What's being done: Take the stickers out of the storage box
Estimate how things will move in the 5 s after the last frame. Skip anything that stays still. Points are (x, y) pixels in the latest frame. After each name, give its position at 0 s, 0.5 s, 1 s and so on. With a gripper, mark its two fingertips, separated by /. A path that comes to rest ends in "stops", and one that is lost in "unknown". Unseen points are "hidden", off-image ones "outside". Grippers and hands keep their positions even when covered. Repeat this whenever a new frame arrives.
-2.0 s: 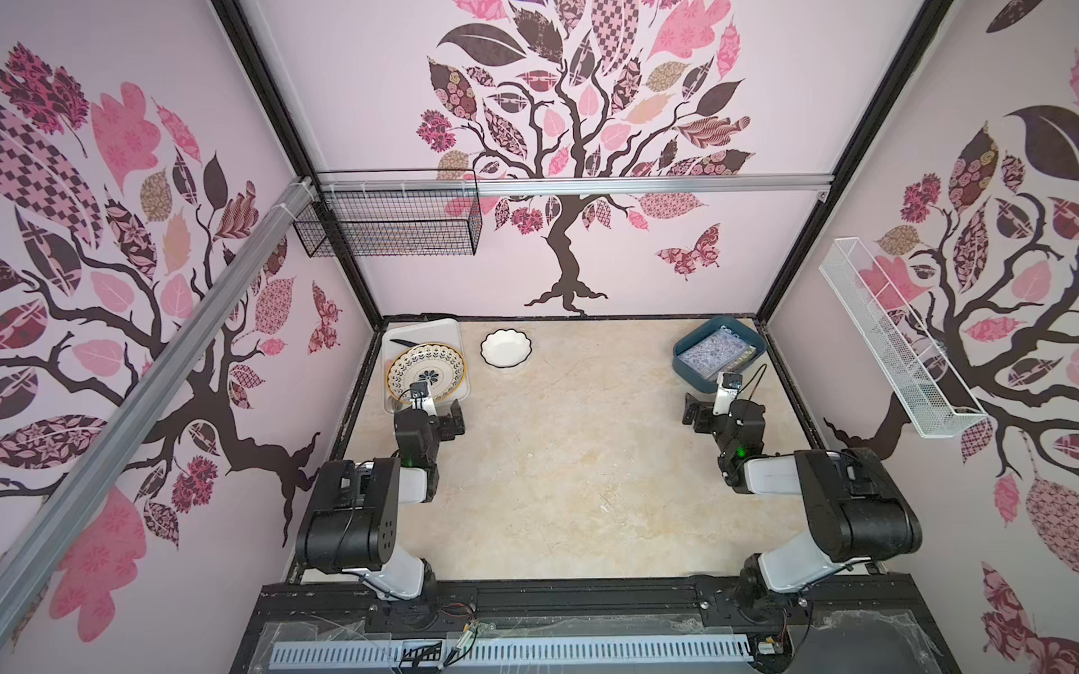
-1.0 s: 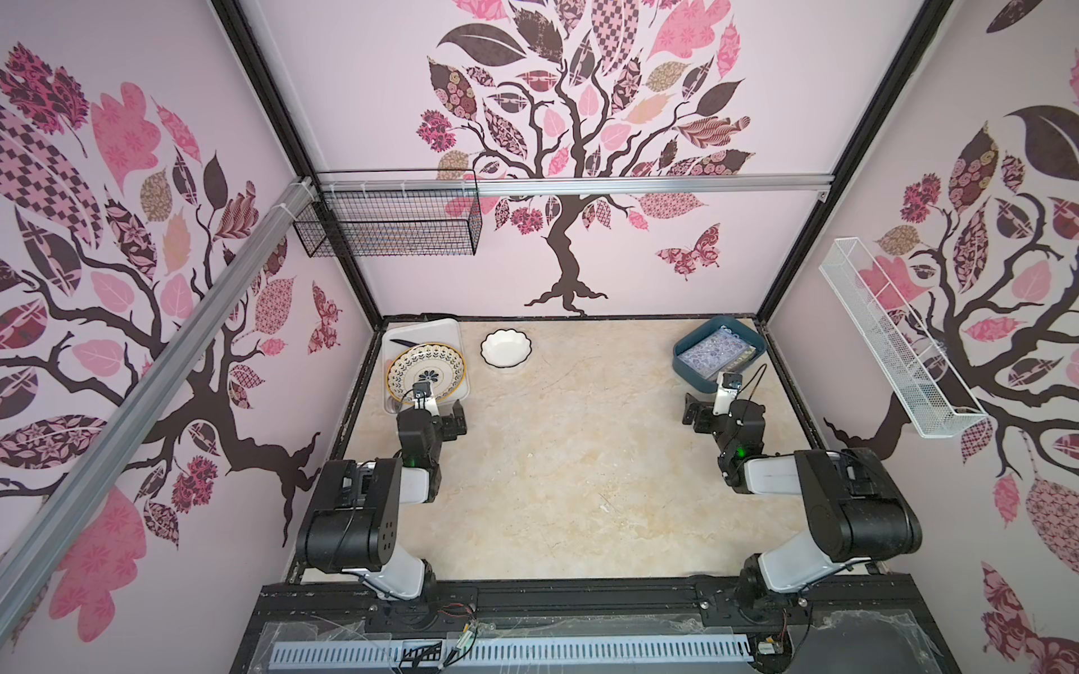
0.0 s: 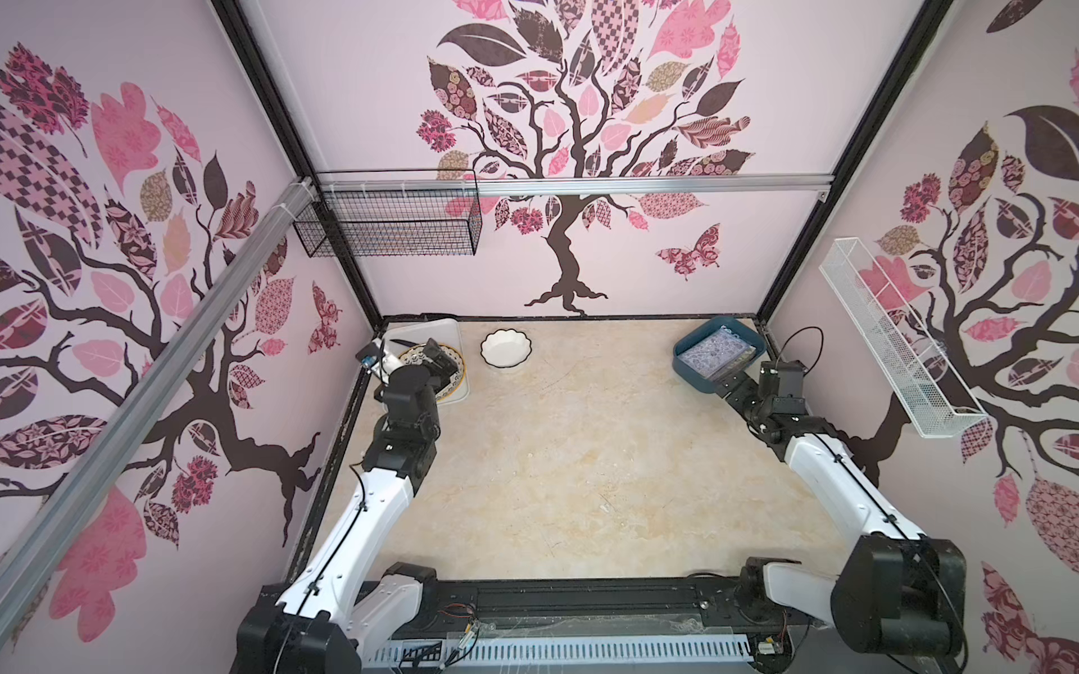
teal storage box: (718, 352) (718, 352) (718, 352) (717, 354) (681, 366) (606, 398) (579, 418) (577, 421) (574, 420) (566, 418) (565, 403)
blue sticker sheet: (717, 352) (717, 352) (717, 352) (715, 354) (679, 366) (602, 399) (575, 420) (572, 423) (569, 422) (561, 421) (563, 408)
left gripper: (401, 362)/(437, 340) (496, 359)/(519, 357) (494, 361)/(516, 357) (491, 358)/(512, 359) (489, 357)/(509, 359) (519, 371)/(537, 381) (538, 390)/(551, 402) (538, 400)/(550, 405) (536, 408)/(546, 408) (531, 409)/(541, 408) (528, 404)/(539, 403)
right gripper: (717, 384)/(744, 367) (720, 359)/(742, 381) (723, 347)/(742, 366) (722, 361)/(735, 377) (689, 383)/(699, 393) (626, 412)/(635, 421) (610, 423)/(618, 430) (613, 415)/(617, 430) (611, 412)/(615, 430) (605, 415)/(610, 431) (573, 406)/(590, 425)

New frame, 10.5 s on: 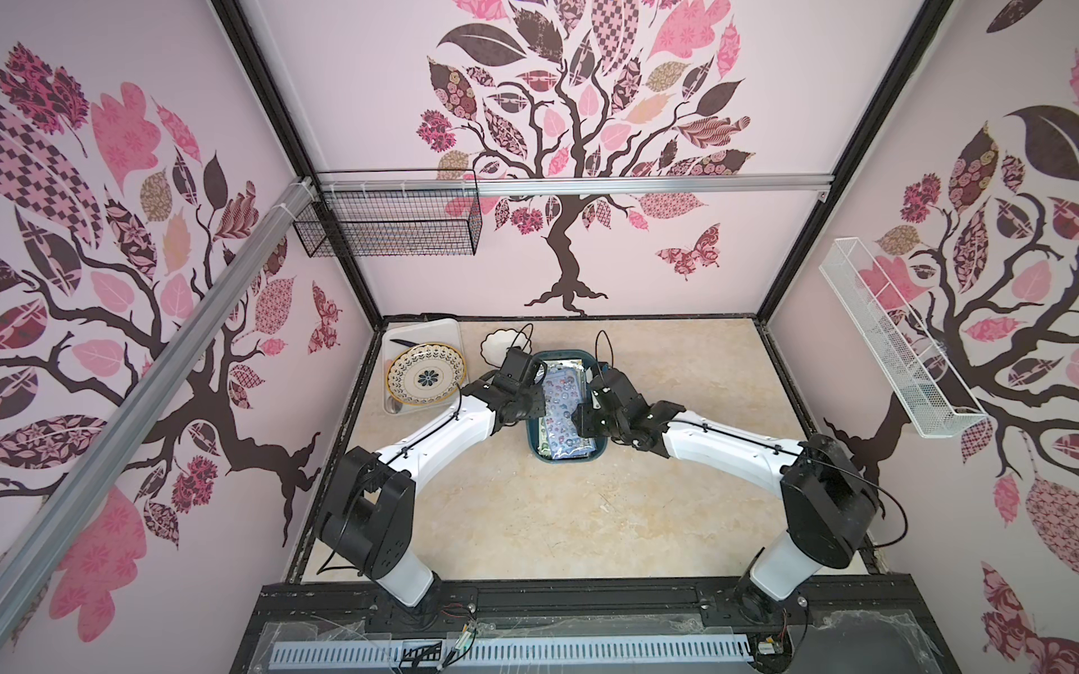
teal storage box: (566, 406) (561, 406) (561, 404) (553, 399) (545, 394) (537, 389) (529, 389) (525, 386) (517, 376) (502, 369) (503, 368)
blue sticker sheet: (568, 409) (560, 411) (560, 408) (564, 402) (580, 396) (585, 451) (615, 528) (622, 544) (618, 528) (593, 463) (584, 404)
green sticker sheet: (563, 409) (560, 409) (558, 408) (552, 402) (546, 397) (536, 392) (528, 392) (523, 390) (516, 379) (502, 374) (503, 372)
left gripper: (529, 406)/(543, 404) (526, 406)/(539, 404) (526, 404)/(539, 403) (515, 400)/(527, 399) (507, 395)/(520, 394) (499, 392)/(513, 390) (493, 390)/(507, 388) (489, 388)/(503, 386) (480, 380)/(494, 377) (467, 377)/(480, 374) (466, 377)/(479, 374)
right gripper: (573, 416)/(582, 433) (572, 421)/(580, 435) (575, 421)/(580, 435) (582, 418)/(588, 432) (595, 410)/(604, 425) (603, 392)/(611, 408) (601, 425)/(611, 435) (607, 487)/(614, 498) (607, 494)/(616, 502) (584, 434)/(595, 441) (577, 380)/(588, 388)

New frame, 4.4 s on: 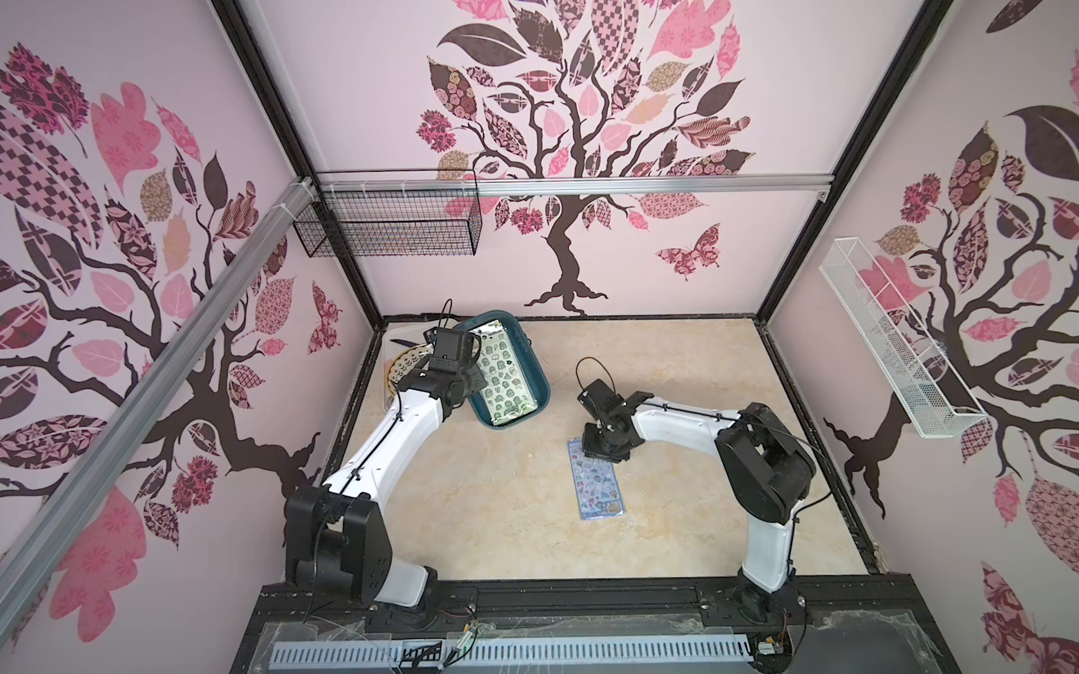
blue sticker sheet: (595, 479) (585, 409) (583, 388) stops
right gripper: (587, 448)/(597, 455) (577, 386)/(588, 393) (578, 366)/(588, 374) (577, 377)/(587, 385) (577, 387)/(585, 396) (575, 385)/(585, 394) (572, 380)/(585, 389) (573, 378)/(586, 391) stops

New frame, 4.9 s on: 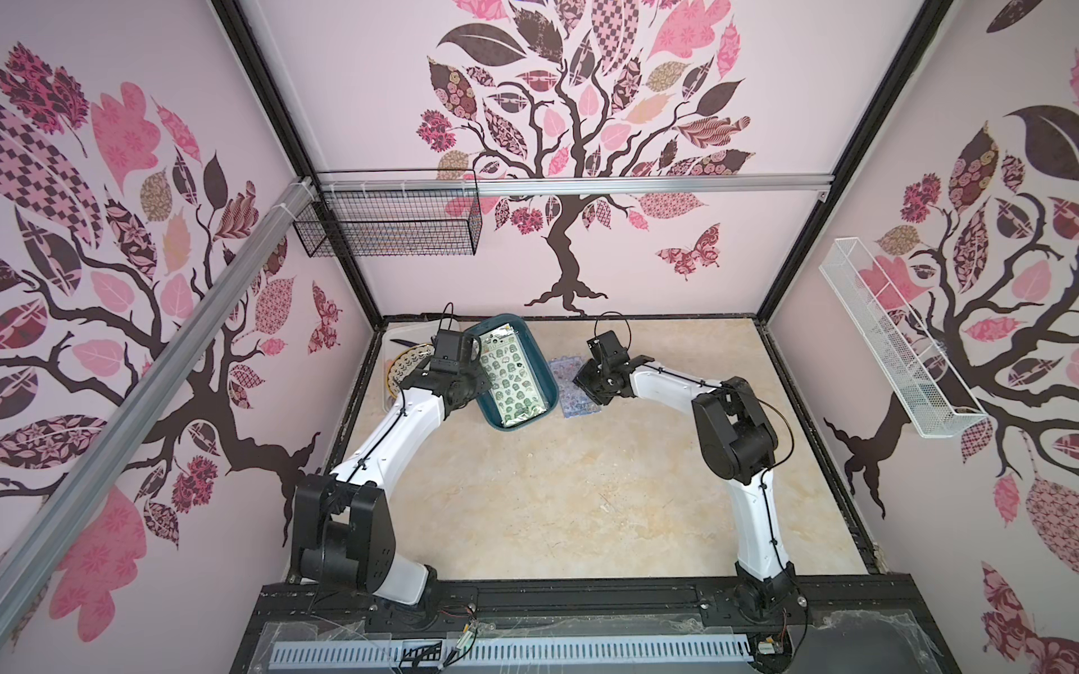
teal storage box: (514, 372) (524, 377) (554, 388) (567, 396) (570, 403) stops
green sticker sheet: (513, 376) (523, 381) (553, 391) (566, 400) (565, 408) stops
left gripper: (474, 381)/(487, 377) (484, 384)/(497, 381) (513, 392)/(527, 390) (528, 399)/(541, 397) (531, 404)/(545, 403) stops
right gripper: (573, 381)/(588, 396) (585, 386)/(599, 399) (573, 398)/(587, 413) (572, 408)/(583, 423) (572, 416)/(582, 430) (573, 416)/(584, 430) (575, 416)/(585, 430) (576, 416)/(586, 430) (573, 417)/(583, 430) stops

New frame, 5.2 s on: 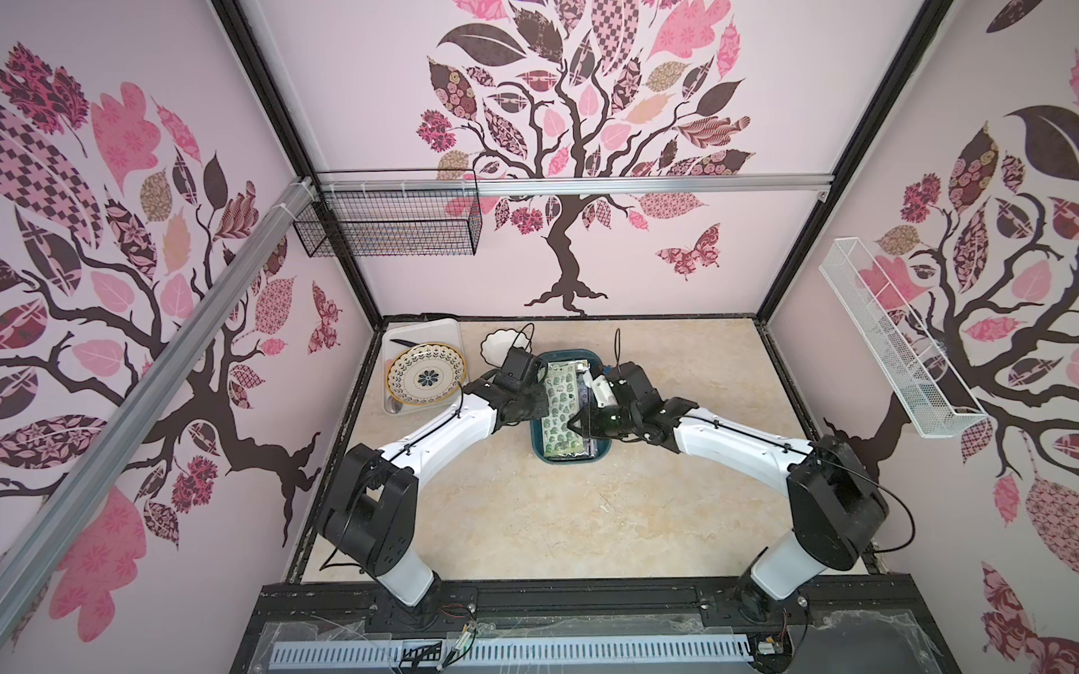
teal storage box: (570, 406) (565, 401) (528, 379) stops
green sticker sheet: (565, 409) (565, 403) (639, 351) (633, 361) (622, 373) (617, 381) stops
purple sticker sheet with black border: (570, 409) (565, 404) (526, 383) stops
left gripper: (533, 406)/(546, 404) (526, 403)/(539, 401) (491, 386)/(504, 383) stops
right gripper: (566, 423)/(578, 430) (572, 416)/(580, 423) (641, 364)/(647, 369) (635, 364)/(640, 370) (627, 374)/(633, 379) (623, 383)/(628, 388) (620, 388)/(625, 393) (626, 387)/(631, 393) (626, 382)/(631, 390) (627, 382)/(635, 390) (639, 386)/(651, 394)

